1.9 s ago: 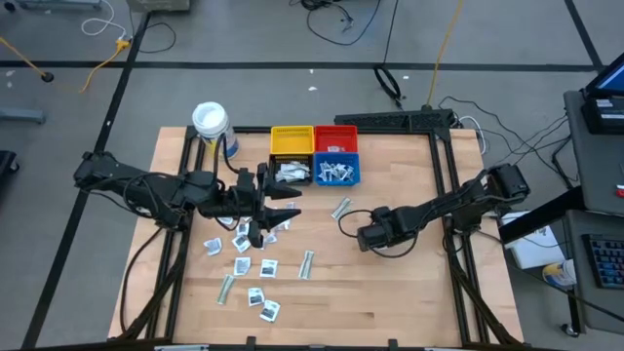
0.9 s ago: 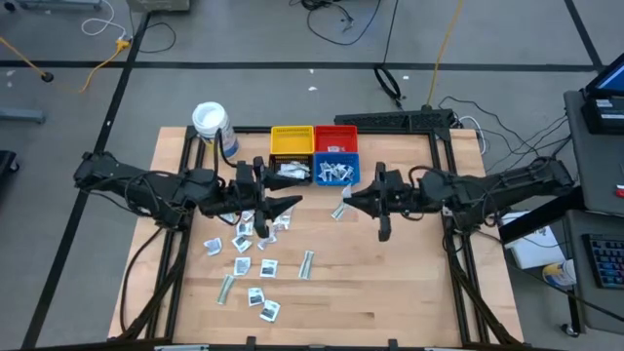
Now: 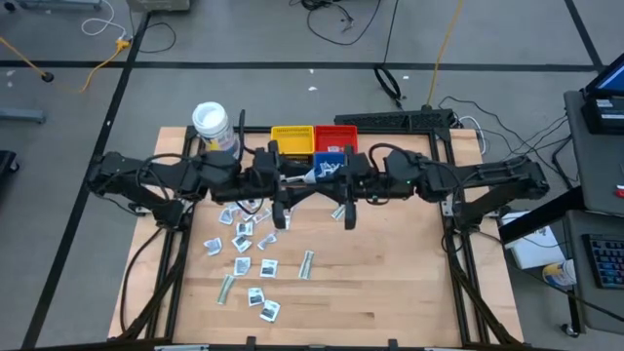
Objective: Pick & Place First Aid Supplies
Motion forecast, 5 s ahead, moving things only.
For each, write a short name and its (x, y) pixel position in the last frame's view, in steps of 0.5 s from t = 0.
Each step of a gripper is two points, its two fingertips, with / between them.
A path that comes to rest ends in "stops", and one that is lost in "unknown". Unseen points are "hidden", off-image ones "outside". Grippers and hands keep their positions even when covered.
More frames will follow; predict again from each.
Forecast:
white wrapped bandage strip: (309, 178) (311, 178) hidden hidden hidden hidden hidden (291, 173) stops
robot's left gripper: (319, 168)/(322, 186) (321, 177)/(321, 177) (309, 181)/(309, 181) (279, 200)/(279, 200) (277, 194)/(277, 194) (275, 153)/(275, 153) (285, 159)/(285, 159) (294, 169)/(294, 169) (293, 159)/(294, 171) (315, 141)/(318, 157) (296, 153)/(299, 173)
robot's right gripper: (308, 184)/(308, 184) (307, 186)/(308, 183) (332, 188)/(332, 169) (342, 173)/(345, 152) (342, 172)/(345, 151) (342, 172)/(345, 150) (343, 169)/(346, 147) (343, 169)/(346, 148) (343, 170)/(346, 149) (342, 171)/(345, 150) (334, 176)/(337, 156)

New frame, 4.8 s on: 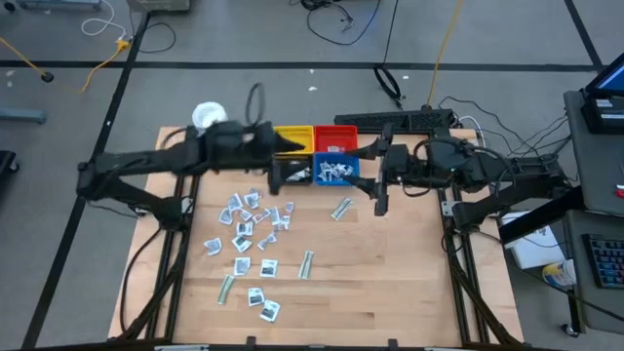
greenish wrapped bandage strip: (341, 208) (341, 208) (341, 208) (341, 208) (341, 208) (341, 208) (341, 208) (341, 208) (340, 204) (330, 184) (320, 176)
robot's left gripper: (306, 146)/(310, 164) (290, 163)/(292, 187) (292, 174)/(293, 196) (292, 178)/(293, 200) (292, 181)/(293, 202) (292, 181)/(293, 202) (293, 183)/(294, 203) (293, 183)/(294, 203) (293, 185)/(294, 204) (293, 178)/(294, 199) (294, 160)/(296, 182)
robot's right gripper: (340, 174)/(343, 153) (329, 180)/(332, 161) (340, 191)/(338, 177) (354, 189)/(348, 177) (350, 194)/(344, 183) (344, 205)/(337, 195) (341, 210)/(336, 200) (340, 212)/(336, 203) (338, 209)/(338, 208) (323, 183)/(323, 183) (323, 171)/(323, 171)

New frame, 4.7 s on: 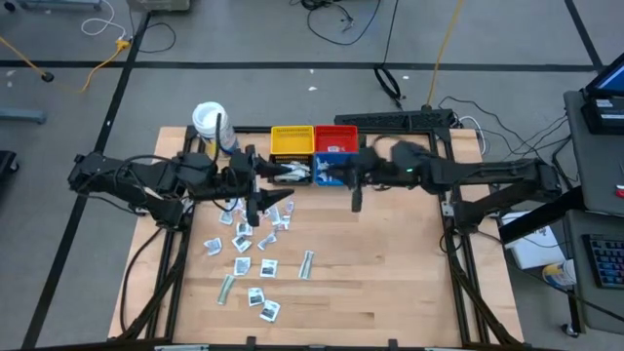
greenish wrapped bandage strip: (325, 172) (317, 178) (310, 176) (310, 178) (311, 182) (285, 182) hidden hidden (292, 168) (290, 172) (288, 175)
robot's left gripper: (293, 169)/(295, 190) (299, 162)/(300, 183) (313, 160)/(314, 182) (318, 176)/(318, 177) (316, 174)/(316, 174) (294, 180)/(294, 180) (270, 195)/(270, 195) (281, 168)/(281, 168) (286, 156)/(286, 156) (292, 168)/(292, 168) (290, 155)/(292, 169)
robot's right gripper: (321, 168)/(321, 168) (317, 178)/(317, 178) (308, 176)/(308, 176) (308, 180)/(308, 179) (314, 194)/(313, 182) (336, 197)/(334, 174) (346, 190)/(343, 167) (345, 190)/(343, 166) stops

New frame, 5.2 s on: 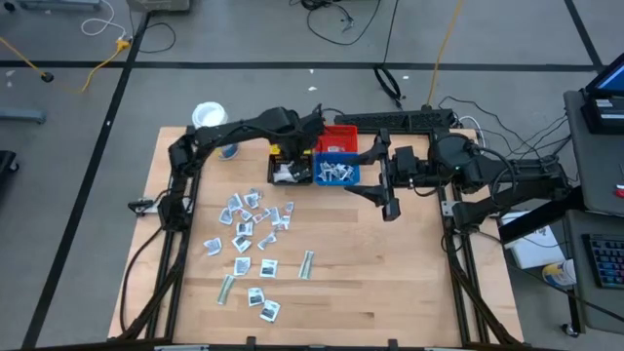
robot's left gripper: (290, 155)/(298, 170) (282, 176)/(297, 182) (279, 206)/(295, 208) (284, 241)/(302, 243) (294, 253)/(310, 258) (300, 260)/(315, 265) (306, 262)/(308, 263) (307, 255)/(307, 255) (275, 220)/(275, 220) (270, 195)/(270, 195) (267, 153)/(267, 153)
robot's right gripper: (344, 186)/(343, 163) (359, 180)/(357, 157) (388, 187)/(385, 168) (400, 184)/(394, 164) (401, 185)/(395, 164) (402, 188)/(395, 167) (402, 188)/(395, 167) (398, 189)/(392, 168) (382, 189)/(378, 169) (382, 180)/(380, 160) (381, 173)/(382, 153)

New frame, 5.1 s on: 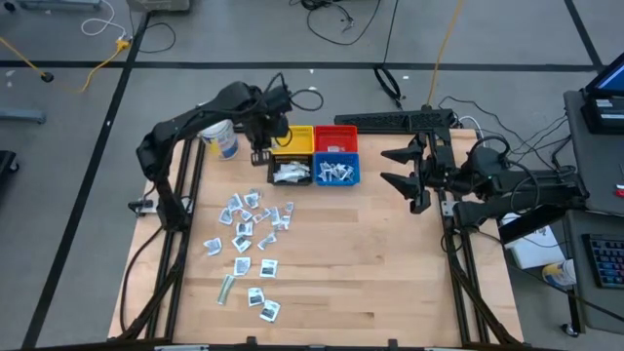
robot's left gripper: (265, 148)/(265, 148) (283, 154)/(283, 154) (293, 170)/(293, 170) (291, 163)/(292, 170) (275, 154)/(283, 169) (276, 153)/(290, 160) (269, 172)/(285, 178) (238, 220)/(255, 226) (218, 267)/(236, 273) (210, 282)/(229, 287) (217, 285)/(235, 288)

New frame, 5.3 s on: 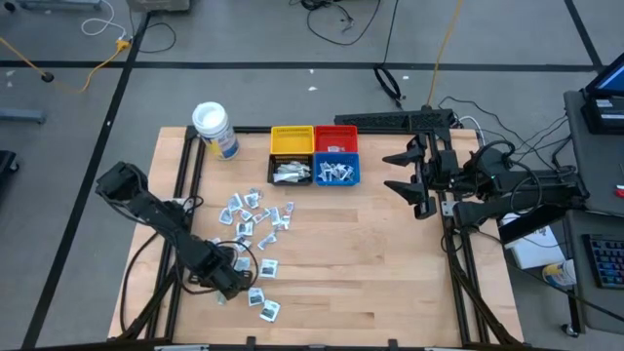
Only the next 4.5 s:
greenish wrapped bandage strip: (225, 289) (223, 289) (222, 282) (217, 268) hidden hidden hidden hidden hidden (285, 169)
robot's left gripper: (220, 287)/(236, 289) (223, 287)/(227, 287) (224, 282)/(224, 282) (220, 264)/(220, 264) (240, 223)/(240, 223) (241, 189)/(241, 189) (266, 177)/(266, 177) (284, 163)/(284, 163) (288, 165)/(290, 166) (280, 164)/(290, 172)

